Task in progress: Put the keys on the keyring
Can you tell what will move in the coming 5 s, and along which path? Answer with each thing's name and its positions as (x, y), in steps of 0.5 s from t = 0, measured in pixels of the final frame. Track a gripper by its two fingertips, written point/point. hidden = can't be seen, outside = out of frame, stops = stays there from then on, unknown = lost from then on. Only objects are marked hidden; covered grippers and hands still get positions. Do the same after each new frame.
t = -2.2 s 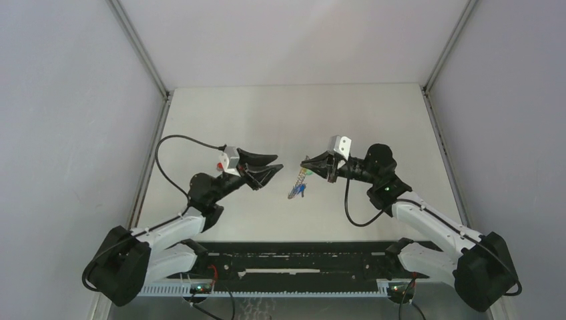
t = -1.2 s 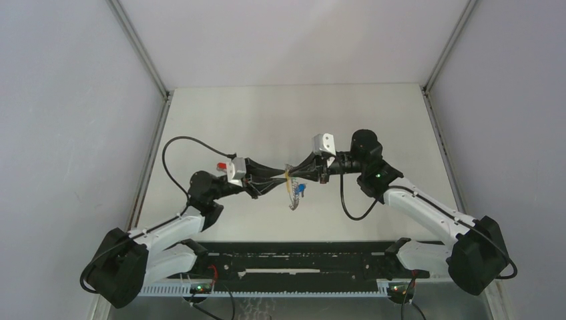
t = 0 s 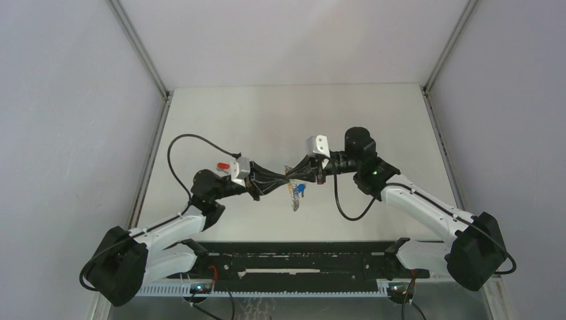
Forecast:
robot's left gripper: (289, 178)/(289, 179) (288, 177)/(288, 177) (285, 173)/(285, 173) (283, 176)/(283, 176) (284, 179)/(284, 179) (286, 182)/(286, 182) (285, 183)/(285, 183) (285, 183)/(285, 183) (282, 178)/(283, 183) (277, 171)/(279, 179) (280, 171)/(283, 179)
robot's right gripper: (285, 176)/(285, 176) (285, 176)/(285, 175) (290, 175)/(290, 164) (288, 177)/(288, 169) (287, 179)/(287, 173) (286, 179)/(285, 176) (287, 183)/(286, 180) (285, 183)/(285, 181) (283, 182)/(283, 181) (289, 176)/(289, 175) (288, 172)/(288, 171)

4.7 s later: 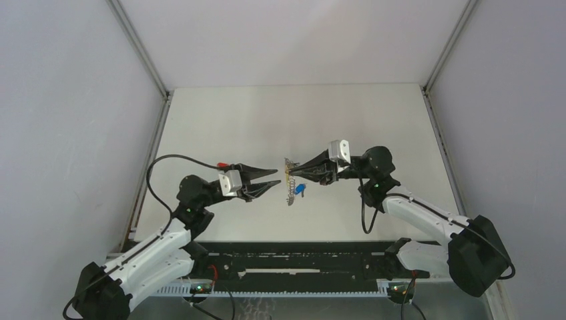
key with yellow tag: (287, 175) (285, 178) (285, 183) (285, 185) (285, 186) (286, 184) (286, 182) (281, 186) (281, 186) (283, 185) (279, 183)
key with green tag: hidden hidden hidden hidden hidden hidden (295, 179) hidden hidden hidden (285, 171)

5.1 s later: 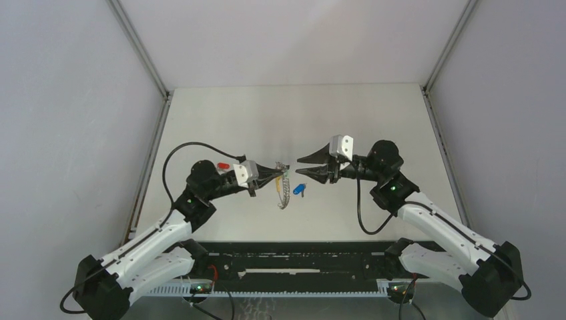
large metal keyring with wire loops: (283, 186) (279, 186) (266, 180) (264, 177) (262, 177) (262, 176) (261, 175) (261, 175) (265, 176) (273, 186) (275, 190)
key with yellow tag: (278, 183) (274, 183) (262, 184) (256, 180) (254, 180) (254, 179) (255, 177) (254, 177) (259, 177) (268, 185) (271, 187)
key with green tag: (285, 171) (279, 172) hidden hidden (258, 167) (257, 167) (257, 166) (257, 166) hidden hidden (277, 180)
robot's left gripper: (283, 171)/(283, 171) (277, 173)/(277, 173) (265, 170)/(265, 170) (258, 163)/(258, 163) (257, 163)/(257, 163) (257, 162)/(257, 162) (257, 162)/(257, 162) (257, 161)/(257, 161) (259, 161)/(259, 161) (273, 177)/(273, 177) (279, 186)/(279, 186)
robot's right gripper: (296, 169)/(297, 161) (299, 174)/(304, 162) (308, 181)/(317, 177) (298, 185)/(310, 186) (303, 182)/(309, 185) (304, 182)/(308, 184) (305, 184)/(307, 185) (303, 182)/(304, 182) (301, 171)/(301, 171) (307, 177)/(307, 177) (300, 184)/(300, 184)

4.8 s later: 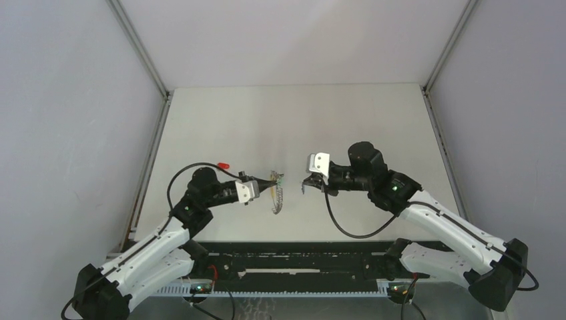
large metal keyring with wire loops: (277, 192) (273, 186) (264, 177) (257, 170) (252, 165) (251, 166) (253, 166) stops
key with blue tag: (304, 187) hidden (312, 201) stops
key with yellow tag: (273, 189) (269, 183) hidden hidden (247, 172) stops
key with green tag: (279, 183) (274, 176) (264, 166) hidden hidden hidden (247, 161) stops
robot's left gripper: (277, 182)/(277, 182) (279, 188)/(279, 188) (263, 166)/(263, 166) (249, 155)/(249, 155) stops
robot's right gripper: (303, 182)/(303, 182) (300, 187)/(300, 187) (313, 198)/(313, 198) (311, 202)/(311, 202) (302, 198)/(302, 196) (299, 194)/(300, 188) (301, 198)/(306, 173) (303, 190)/(315, 166) (301, 190)/(309, 176) (301, 191)/(303, 187) (300, 199)/(301, 196)

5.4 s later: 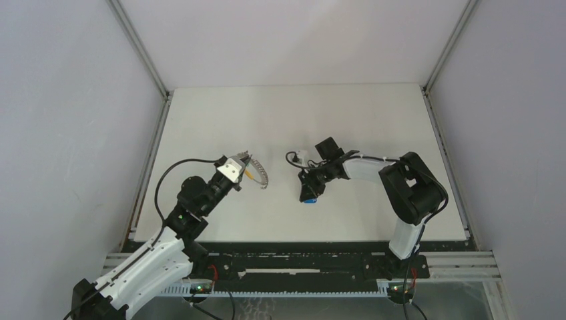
large metal keyring with wire loops: (255, 170) (255, 170) (254, 170) (250, 167) (246, 165) (247, 166) (248, 167) (263, 184) (277, 200) (282, 204) (282, 203)
key with blue tag: (309, 200) (308, 201) (308, 203) (308, 204) (309, 204) (309, 202) hidden hidden (300, 189) hidden hidden
key with yellow tag: (248, 175) (247, 175) (247, 174) (244, 172) (240, 171) (240, 171) (242, 172) (258, 185) (273, 198) (279, 202) hidden
key with green tag: (249, 164) (249, 164) (249, 164) (244, 161) (240, 158) (240, 159) (241, 160) (260, 174) (278, 189) (285, 192) hidden
robot's left gripper: (250, 157)/(250, 157) (250, 157)/(250, 157) (249, 157)/(249, 157) (242, 154)/(242, 154) (239, 152)/(239, 152) (239, 153)/(239, 153) (242, 154)/(242, 154) (261, 169)/(261, 169) (275, 190)/(275, 190) (282, 196)/(282, 196) (282, 193)/(282, 193)
robot's right gripper: (300, 200)/(301, 197) (298, 202)/(300, 197) (298, 199)/(300, 194) (300, 200)/(302, 195) (301, 203)/(302, 199) (301, 201)/(302, 199) (303, 200)/(303, 199) (300, 186)/(300, 185) (298, 188)/(298, 187) (294, 189)/(294, 188) (289, 196)/(289, 196)

